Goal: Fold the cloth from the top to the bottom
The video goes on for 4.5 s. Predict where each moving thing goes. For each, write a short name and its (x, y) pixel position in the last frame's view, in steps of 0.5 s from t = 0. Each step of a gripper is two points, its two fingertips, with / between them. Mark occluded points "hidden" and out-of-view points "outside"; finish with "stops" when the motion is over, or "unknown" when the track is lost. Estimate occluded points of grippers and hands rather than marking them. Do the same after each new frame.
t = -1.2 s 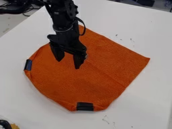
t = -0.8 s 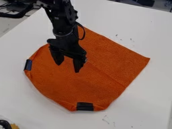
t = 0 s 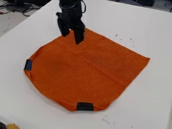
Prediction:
orange cloth with black tape: (84, 68) (84, 68) (84, 68) (84, 68) (83, 68) (85, 69) (88, 72) (90, 77) (92, 80) (92, 80)
black robot gripper: (64, 37)/(77, 44) (72, 37)/(83, 44) (74, 39)/(84, 45) (75, 39)/(82, 43) (75, 41)/(78, 43) (81, 35)/(83, 36) (97, 42)/(100, 44) (104, 66)/(109, 68) (102, 89)/(112, 92) (97, 78)/(116, 85)

